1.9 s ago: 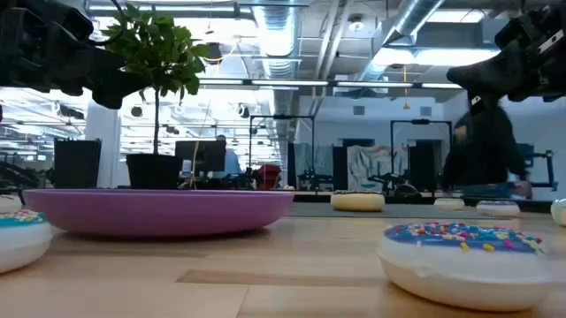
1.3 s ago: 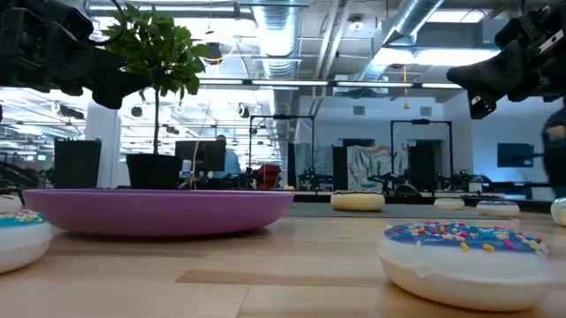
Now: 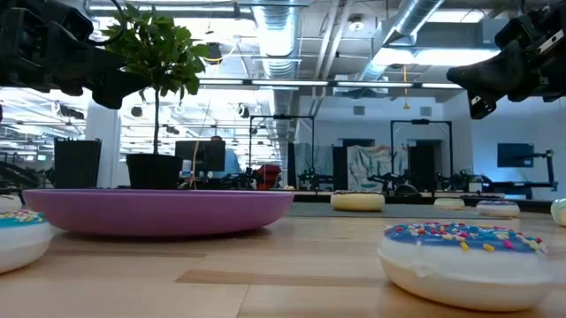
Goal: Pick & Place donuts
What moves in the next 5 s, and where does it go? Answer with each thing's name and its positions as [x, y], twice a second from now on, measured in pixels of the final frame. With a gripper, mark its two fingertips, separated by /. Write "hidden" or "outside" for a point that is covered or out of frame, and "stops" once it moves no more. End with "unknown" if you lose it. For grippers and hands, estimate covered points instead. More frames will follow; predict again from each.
robot's left gripper: [150, 84]/[127, 67] [149, 89]/[128, 61] [150, 92]/[133, 59] [151, 92]/[134, 60] [151, 92]/[134, 60] [142, 103]/[130, 80] [135, 120]/[134, 100] [102, 150]/[119, 140] [51, 173]/[74, 174] [5, 181]/[30, 187] outside/[6, 194]

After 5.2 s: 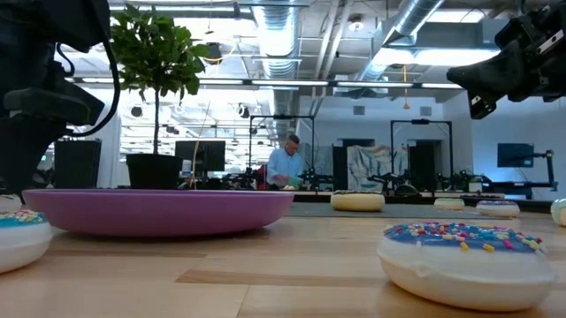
small white toy donut: [2, 204] [2, 204] [1, 204] [1, 204] [1, 204] [0, 203] [33, 191] [115, 168] [197, 145] [246, 139] [246, 159]
robot's left gripper: outside/[6, 193] outside outside/[0, 213] outside outside outside outside/[11, 188] [127, 139]/[144, 128] [220, 110]/[232, 99] [235, 169]/[241, 168] [235, 189]/[244, 189]

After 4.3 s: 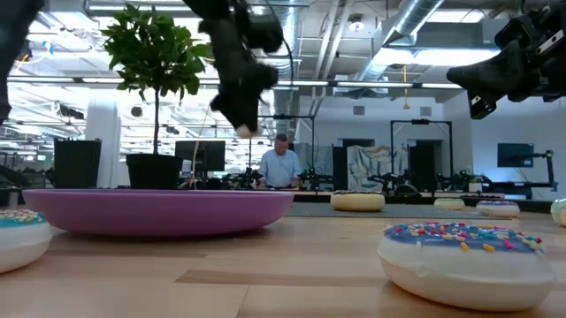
small white toy donut: [247, 131] [246, 151] [245, 172] [245, 188] hidden hidden hidden hidden hidden hidden hidden
robot's left gripper: [243, 141]/[251, 137] [227, 188]/[235, 188] [237, 189]/[246, 189] [236, 189]/[246, 189] [235, 189]/[245, 189] [233, 189]/[245, 190] [233, 189]/[245, 190] [239, 163]/[253, 160] [267, 113]/[284, 102] [287, 92]/[298, 78] [236, 106]/[241, 87]
robot's right gripper: [447, 78]/[447, 78] [447, 79]/[447, 79] [447, 78]/[447, 78] [447, 79]/[447, 79] [447, 78]/[447, 78] [447, 78]/[447, 78] [447, 79]/[447, 79] [447, 78]/[447, 78] [446, 80]/[446, 80] [443, 75]/[443, 75] [450, 20]/[450, 20]

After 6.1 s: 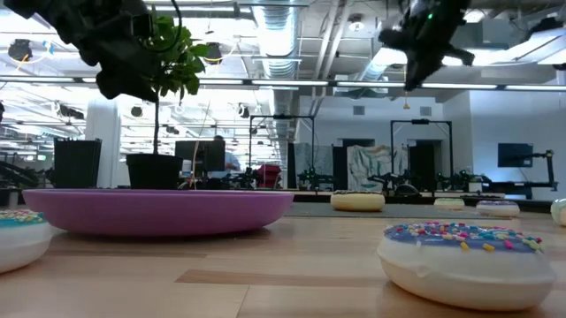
small toy donut with pale green icing: [449, 204] [449, 204] [449, 204] [449, 204] [451, 204] [452, 204] [454, 204] [413, 170] [362, 129] [310, 87] [295, 123]
robot's right gripper: [408, 94]/[408, 94] [430, 149]/[445, 147] [431, 184]/[465, 179] [435, 206]/[467, 202] [445, 213]/[477, 212] [440, 210]/[472, 210] [442, 210]/[466, 210] [444, 209]/[465, 209] [393, 154]/[409, 159] [289, 83]/[300, 92] [258, 161]/[269, 167]

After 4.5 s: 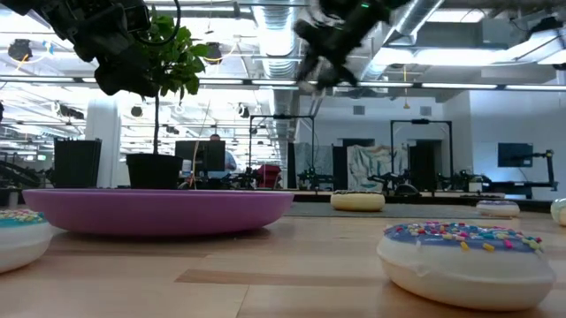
small toy donut with pale green icing: [310, 87] [295, 123] [279, 160] [270, 182] stops
robot's right gripper: [289, 83]/[300, 92] [258, 161]/[269, 167] [258, 180]/[270, 183] [259, 185]/[270, 186] stops

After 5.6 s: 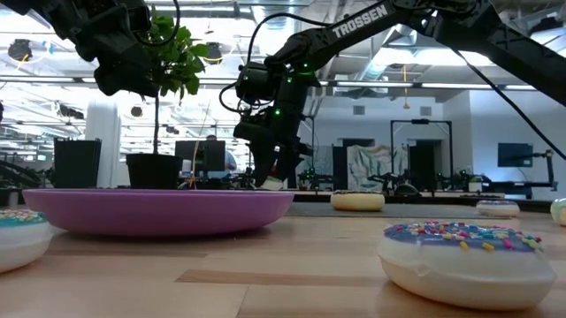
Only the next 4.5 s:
robot's left gripper: [158, 95]/[154, 72] [158, 95]/[154, 72] [158, 95]/[155, 72] [158, 95]/[155, 72] [177, 92]/[178, 72] [165, 77]/[159, 61] [72, 74]/[42, 48] [40, 124]/outside outside outside
robot's right gripper: [259, 186]/[274, 187] [257, 186]/[277, 188] [260, 158]/[280, 163] [295, 139]/[311, 145] [395, 121]/[396, 123] [430, 110]/[429, 110] [439, 120]/[439, 120] [438, 119]/[438, 119] stops

